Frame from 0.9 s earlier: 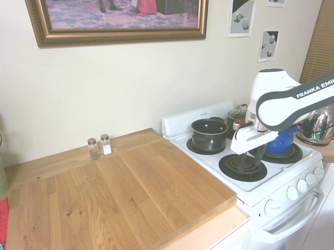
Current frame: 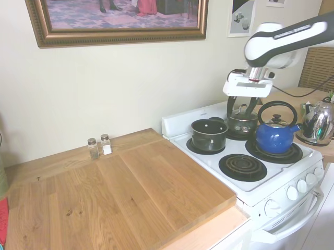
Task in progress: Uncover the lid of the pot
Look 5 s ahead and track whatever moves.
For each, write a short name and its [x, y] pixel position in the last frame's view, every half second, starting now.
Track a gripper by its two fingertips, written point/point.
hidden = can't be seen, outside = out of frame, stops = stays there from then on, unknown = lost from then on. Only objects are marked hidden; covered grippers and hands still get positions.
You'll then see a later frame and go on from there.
glass pot lid: [242, 114] [242, 114] [242, 114] [242, 114] [242, 114] [242, 114] [242, 113] [243, 106] [245, 84] [221, 71] [172, 103]
robot gripper: [229, 117]/[246, 117] [229, 109]/[247, 112] [232, 107]/[249, 110] [235, 108]/[249, 110] [237, 110]/[246, 111] [239, 111]/[243, 112] [240, 110]/[242, 111] [242, 103]/[244, 103] [243, 80]/[246, 80] [219, 67]/[222, 67] [171, 98]/[175, 97]

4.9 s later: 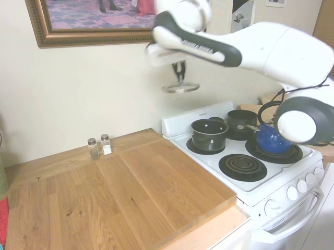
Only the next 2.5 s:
glass pot lid: [181, 87] [150, 146] [150, 166] [158, 167] [161, 166] [161, 165]
robot gripper: [179, 82]/[183, 81] [149, 141]/[152, 139] [149, 161]/[152, 159] [161, 163]/[164, 160] [162, 164]/[167, 159] [162, 164]/[168, 158]

